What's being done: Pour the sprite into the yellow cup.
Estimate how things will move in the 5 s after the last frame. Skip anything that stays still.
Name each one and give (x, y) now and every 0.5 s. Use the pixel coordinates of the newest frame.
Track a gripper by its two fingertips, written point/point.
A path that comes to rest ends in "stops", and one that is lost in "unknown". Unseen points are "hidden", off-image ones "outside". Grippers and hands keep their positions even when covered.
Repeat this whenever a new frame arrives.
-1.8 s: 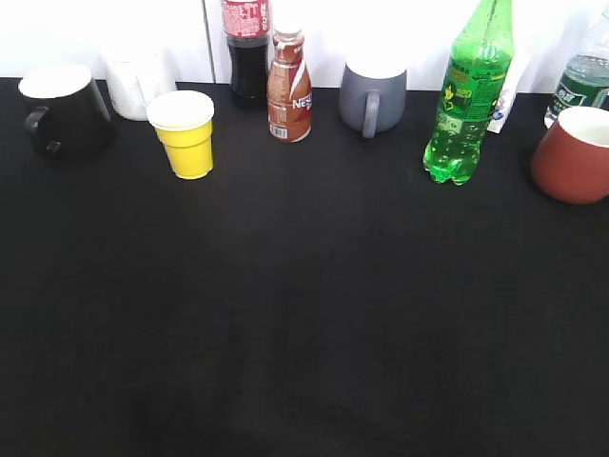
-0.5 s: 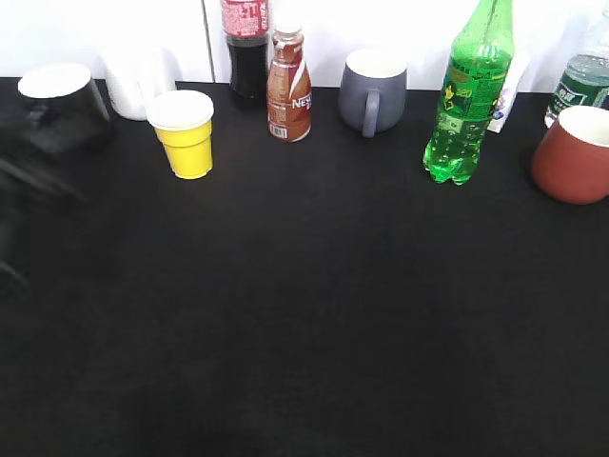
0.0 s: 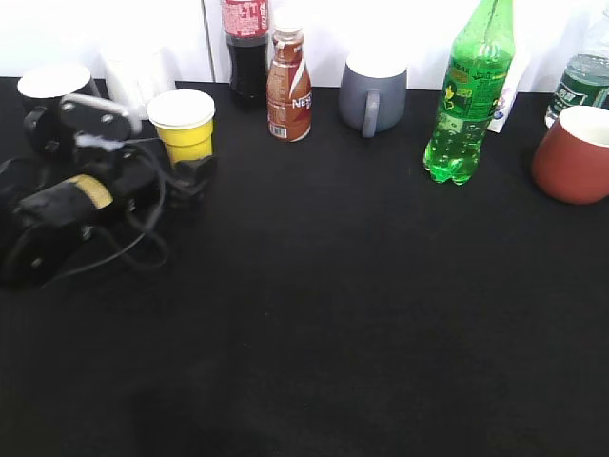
yellow paper cup: (185, 134) (185, 131) (174, 127) (169, 147) (170, 186) (170, 186) (173, 189) (188, 209) (207, 234) (209, 240) (209, 240)
green Sprite bottle: (471, 89) (471, 89) (471, 89) (471, 89) (470, 89) (467, 87) (438, 83) (360, 100) (339, 136) (347, 126) (351, 122)
robot's left gripper: (163, 153)/(209, 165) (180, 131)/(223, 142) (194, 112)/(223, 122) (189, 180)/(215, 204) (189, 182)/(215, 206) (189, 182)/(214, 206) (189, 183)/(214, 206) (220, 206)/(241, 234) (229, 232)/(248, 262) stops
robot's right gripper: outside outside outside outside (472, 126)/(540, 128) (440, 114)/(498, 116) (427, 108)/(465, 104) (346, 151)/(366, 111) (352, 139)/(362, 95) (366, 116)/(373, 73) (372, 108)/(377, 65)

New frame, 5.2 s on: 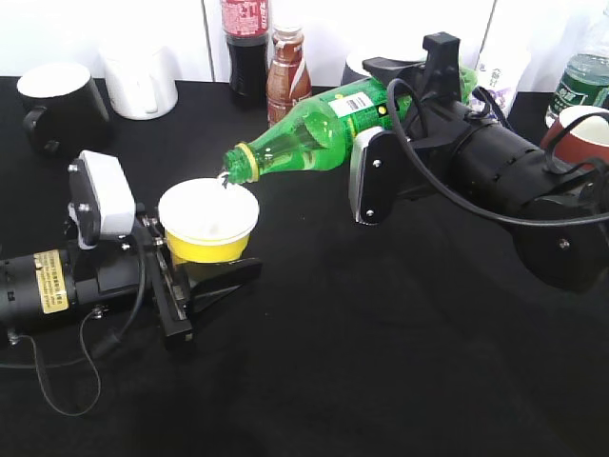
yellow paper cup: (209, 240) (209, 239) (200, 192) (192, 145) (187, 121) stops
green Sprite bottle: (352, 122) (351, 100) (369, 87) (387, 75) (435, 71) (469, 77) (454, 83) stops
robot's left gripper: (230, 234)/(249, 265) (230, 235)/(248, 266) (183, 133)/(213, 145) (196, 121)/(223, 130) (152, 169)/(191, 181) (43, 111)/(97, 126) (45, 108)/(98, 121) outside/(57, 293) outside stops
robot's right gripper: (372, 108)/(377, 65) (361, 108)/(383, 65) (353, 94)/(391, 78) (356, 92)/(395, 76) (407, 84)/(449, 80) (428, 101)/(464, 101) (414, 132)/(467, 132) (438, 219)/(498, 219) outside stops

